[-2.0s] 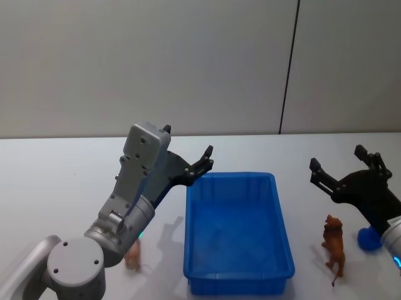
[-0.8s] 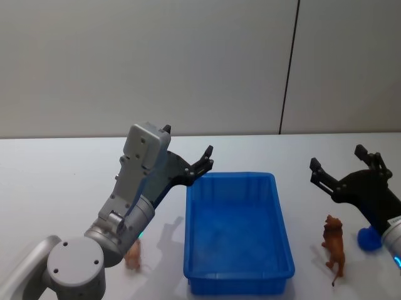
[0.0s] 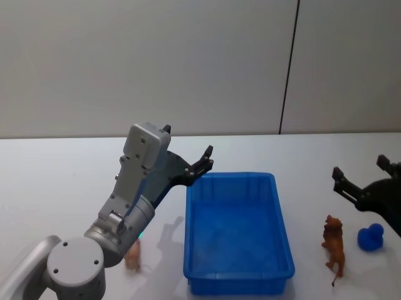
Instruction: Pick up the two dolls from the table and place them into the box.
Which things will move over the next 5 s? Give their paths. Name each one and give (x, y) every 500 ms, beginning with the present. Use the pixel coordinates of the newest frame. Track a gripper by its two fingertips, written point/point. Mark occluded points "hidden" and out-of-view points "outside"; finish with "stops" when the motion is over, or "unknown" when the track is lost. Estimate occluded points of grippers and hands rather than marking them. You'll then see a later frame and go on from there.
blue toy duck: (370, 238) (370, 238) (370, 238) (370, 238) (370, 238) (370, 237) (366, 232) (362, 208) (344, 170) (295, 163) (265, 186)
robot's right gripper: (335, 173)/(377, 161) (349, 198)/(390, 186) (353, 220)/(394, 210) (355, 227)/(394, 219) (355, 230)/(393, 222) (353, 231)/(382, 226) (358, 227)/(371, 225) (358, 202)/(368, 200) (337, 160)/(344, 157) (290, 155)/(296, 152) (256, 180)/(266, 175)

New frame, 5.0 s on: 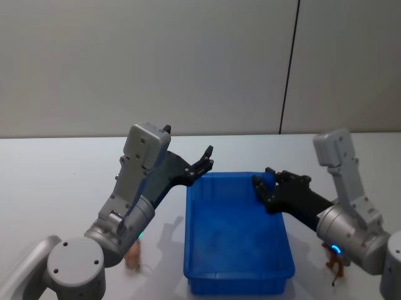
blue toy duck: (265, 186) (204, 201) (234, 202) stops
brown toy lion: (334, 245) (334, 245) (334, 245) (334, 245) (334, 245) (334, 245) (334, 243) (331, 228) (316, 197) (282, 192) (247, 215)
robot's right gripper: (256, 180)/(266, 175) (241, 191)/(265, 176) (264, 194)/(298, 177) (296, 211)/(331, 197) (311, 227)/(347, 215) (312, 232)/(345, 223) (316, 231)/(333, 226) (316, 216)/(331, 212) (302, 177)/(317, 171) (262, 166)/(277, 160) (237, 186)/(258, 176)

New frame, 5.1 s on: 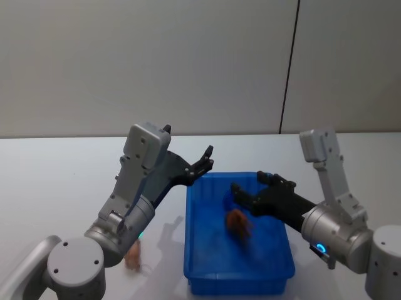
brown toy lion: (239, 227) (245, 233) (249, 238) stops
robot's left gripper: (168, 126)/(208, 146) (168, 126)/(208, 146) (168, 126)/(208, 146) (168, 127)/(208, 147) (151, 136)/(192, 156) (121, 173)/(164, 188) (108, 208)/(151, 219) (102, 233)/(142, 242) (104, 237)/(142, 247) (112, 237)/(141, 247) (122, 236)/(136, 241)
robot's right gripper: (234, 189)/(257, 178) (238, 188)/(271, 173) (276, 189)/(312, 174) (303, 194)/(340, 179) (311, 196)/(348, 181) (313, 196)/(350, 181) stops

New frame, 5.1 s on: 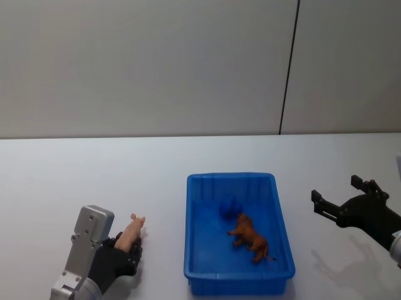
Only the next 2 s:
pink toy pig: (129, 237) (135, 208) (165, 173) (200, 182) (214, 214)
robot's left gripper: (122, 234)/(136, 239) (128, 203)/(143, 208) (159, 165)/(174, 172) (195, 157)/(209, 165) (207, 157)/(233, 174)

